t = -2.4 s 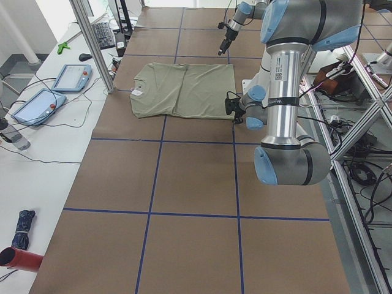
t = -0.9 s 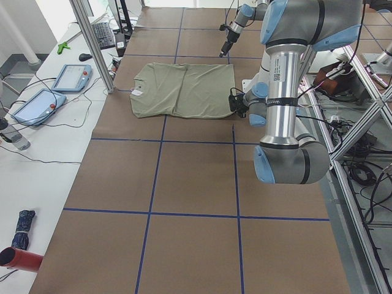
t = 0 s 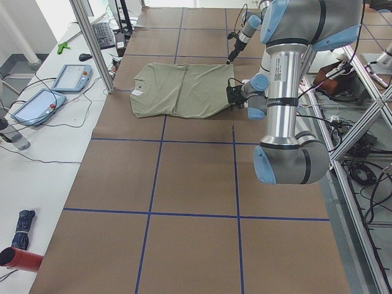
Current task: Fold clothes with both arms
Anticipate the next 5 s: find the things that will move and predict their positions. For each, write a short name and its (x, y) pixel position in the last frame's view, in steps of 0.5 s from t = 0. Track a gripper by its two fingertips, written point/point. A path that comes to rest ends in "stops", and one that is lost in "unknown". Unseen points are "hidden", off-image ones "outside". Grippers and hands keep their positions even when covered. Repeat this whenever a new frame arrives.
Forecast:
olive green shirt: (183, 89) (183, 89) (183, 89) (183, 89) (183, 89) (183, 89) (183, 89) (182, 89) (184, 88) (191, 89) (190, 90)
robot's left gripper: (233, 102)/(233, 101) (233, 102)/(233, 102) (233, 102)/(232, 101) (232, 102)/(232, 101) (233, 101)/(232, 101) (233, 101)/(232, 101) (233, 102)/(232, 101) (233, 100)/(233, 99) (236, 88)/(236, 88) (246, 67)/(246, 67) (216, 76)/(216, 76)
robot's right gripper: (227, 65)/(231, 63) (228, 67)/(231, 64) (228, 66)/(229, 66) (228, 65)/(228, 65) (228, 65)/(230, 62) (229, 69)/(232, 64) (228, 69)/(231, 66) (228, 64)/(228, 64) (231, 55)/(231, 55) (234, 40)/(234, 40) (214, 46)/(214, 46)

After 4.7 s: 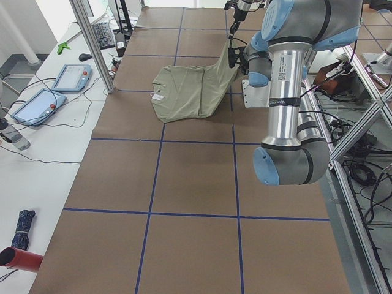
olive green shirt: (194, 89) (189, 91) (184, 91) (182, 91) (181, 92) (181, 92) (181, 92) (181, 92) (180, 93) (177, 94) (174, 96)
robot's left gripper: (240, 68)/(239, 68) (204, 80)/(204, 79) (175, 89)/(175, 89) (160, 108)/(160, 108) (160, 114)/(160, 114) (163, 113)/(166, 104) (182, 117)/(186, 104) (198, 120)/(199, 108) (203, 121)/(204, 111) (205, 117)/(205, 117) (195, 121)/(195, 121)
robot's right gripper: (230, 40)/(230, 40) (205, 47)/(205, 47) (183, 49)/(184, 48) (167, 58)/(167, 58) (165, 60)/(165, 60) (164, 62)/(168, 58) (165, 62)/(170, 55) stops

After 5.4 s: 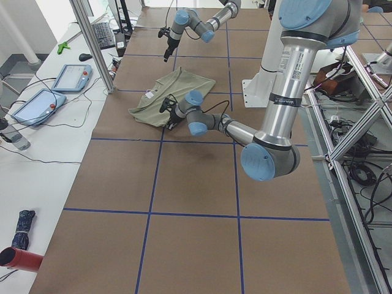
olive green shirt: (172, 97) (167, 101) (162, 104) (157, 108) (157, 108) (157, 108) (157, 108) (159, 107) (171, 100) (182, 94) (190, 91)
robot's left gripper: (169, 127)/(169, 127) (133, 130)/(133, 130) (120, 131)/(121, 130) (129, 127)/(137, 117) (133, 126)/(140, 115) (134, 127)/(142, 115) (135, 129)/(142, 117) (137, 129)/(144, 118) stops
robot's right gripper: (166, 63)/(170, 56) (167, 64)/(172, 58) (169, 67)/(174, 61) (167, 76)/(173, 71) (171, 85)/(175, 81) (174, 86)/(177, 83) (175, 85)/(175, 84) (175, 84)/(175, 84) (193, 77)/(193, 77) (212, 73)/(212, 73) (217, 73)/(218, 71)

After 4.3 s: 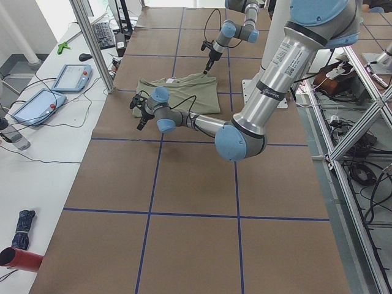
olive green shirt: (178, 96) (186, 93) (190, 91) stops
robot's left gripper: (139, 128)/(146, 117) (139, 128)/(146, 116) (139, 127)/(146, 116) (140, 128)/(147, 116) (141, 128)/(147, 116) (141, 128)/(147, 116) (141, 128)/(148, 116) (141, 128)/(148, 116) (141, 128)/(148, 117) (143, 129)/(149, 117) (147, 124)/(152, 111)
robot's right gripper: (205, 74)/(205, 74) (216, 72)/(216, 72) (217, 75)/(218, 71) (220, 80)/(219, 72) (224, 81)/(221, 73) (225, 81)/(223, 75) (225, 79)/(225, 79) (223, 76)/(223, 76) (227, 75)/(227, 75) (230, 77)/(230, 75) (225, 77)/(227, 71)

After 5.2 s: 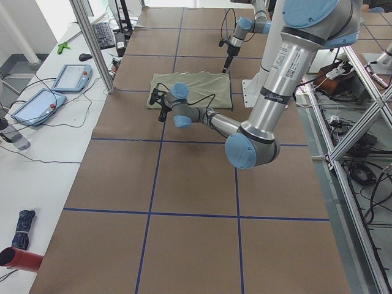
robot's left gripper: (160, 119)/(164, 105) (201, 106)/(201, 91) (224, 105)/(218, 92) (229, 108)/(223, 97) (231, 109)/(225, 98) (230, 106)/(225, 99) (227, 101)/(227, 101) stops
robot's right gripper: (223, 74)/(225, 70) (219, 67)/(221, 66) (214, 64)/(219, 64) (213, 64)/(218, 64) (213, 64)/(218, 64) (213, 64)/(218, 64) (213, 65)/(218, 65) (219, 76)/(225, 74) (222, 82)/(228, 79) stops

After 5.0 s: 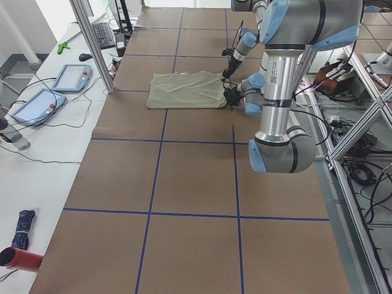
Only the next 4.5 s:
olive green shirt: (188, 91) (189, 90) (197, 89) (204, 88) (200, 90) (198, 91) (197, 92) stops
robot's left gripper: (226, 101)/(226, 101) (226, 101)/(226, 101) (228, 88)/(228, 87) (237, 70)/(237, 70) (217, 78)/(217, 78) (197, 88)/(197, 87) (188, 95)/(188, 94) (186, 97)/(186, 96) (184, 97)/(184, 97) (182, 98)/(182, 97)
robot's right gripper: (222, 82)/(226, 80) (222, 80)/(222, 80) (224, 71)/(224, 71) (230, 56)/(231, 56) (218, 62)/(218, 62) (203, 71)/(204, 71) (197, 72)/(197, 72) (189, 76)/(190, 76) (185, 78)/(186, 77) (184, 76)/(184, 76)

